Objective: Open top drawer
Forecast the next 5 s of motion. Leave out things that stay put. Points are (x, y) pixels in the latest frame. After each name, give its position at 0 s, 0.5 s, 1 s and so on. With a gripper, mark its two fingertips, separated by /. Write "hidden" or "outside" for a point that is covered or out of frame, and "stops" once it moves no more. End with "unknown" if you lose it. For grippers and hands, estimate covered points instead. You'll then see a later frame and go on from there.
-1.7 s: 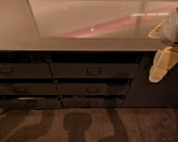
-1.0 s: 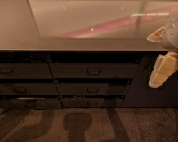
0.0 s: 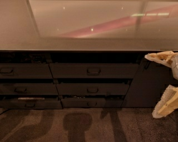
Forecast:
robot gripper: (145, 57)/(155, 116) (148, 57)/(154, 108) (151, 57)/(153, 100) (150, 57)/(154, 99) (150, 57)/(156, 97) (147, 58)/(160, 100) (147, 59)/(158, 105) (150, 62)/(157, 112) (155, 65)/(158, 116) (156, 63)/(159, 112) (156, 60)/(157, 100)

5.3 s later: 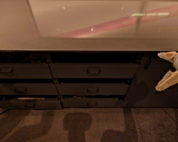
robot gripper: (159, 55)/(157, 89) (153, 55)/(153, 90) (131, 57)/(139, 92) (131, 56)/(140, 91) (132, 57)/(140, 92) (134, 59)/(140, 93) (133, 57)/(139, 91) (134, 54)/(138, 84) (135, 54)/(138, 80) (135, 55)/(136, 79) (132, 55)/(134, 81)

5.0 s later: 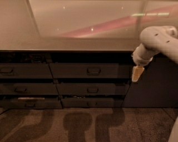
robot gripper: (132, 55)/(134, 81) (128, 58)/(132, 84) (127, 58)/(131, 84) (127, 57)/(132, 82) (126, 56)/(132, 81) (126, 57)/(131, 82) (126, 58)/(131, 84) (127, 61)/(131, 87) (128, 63)/(131, 90) (127, 68)/(131, 94) (126, 68)/(130, 94)

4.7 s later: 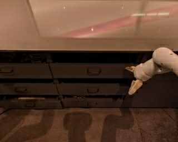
robot gripper: (126, 68)/(130, 94) (126, 68)/(130, 94) (126, 64)/(129, 91) (126, 61)/(129, 88) (125, 59)/(128, 86) (127, 60)/(129, 85) (127, 60)/(129, 84) (125, 61)/(128, 85) (123, 62)/(127, 86) (123, 62)/(127, 85) (123, 63)/(125, 82)

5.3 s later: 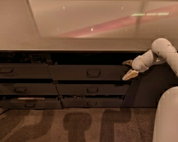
gray drawer with metal handle: (94, 71) (94, 73) (94, 74) (94, 75) (94, 75) (94, 75) (94, 75) (94, 76) (94, 77) stops
robot gripper: (123, 64)/(123, 79) (122, 67)/(123, 78) (122, 70)/(123, 77) (122, 70)/(123, 78) (122, 71)/(123, 78) (122, 71)/(123, 79) (122, 72)/(123, 80) (122, 72)/(123, 80) (122, 73)/(123, 81) (123, 74)/(124, 82) (123, 75)/(124, 83)

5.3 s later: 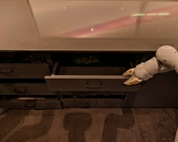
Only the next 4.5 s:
robot gripper: (123, 75)/(124, 83) (124, 76)/(125, 84) (124, 78)/(126, 86) (126, 79)/(127, 84) (129, 79)/(130, 81) (132, 75)/(132, 77) (132, 74)/(133, 76) (127, 74)/(128, 76) (125, 75)/(126, 77) (124, 73)/(124, 76)

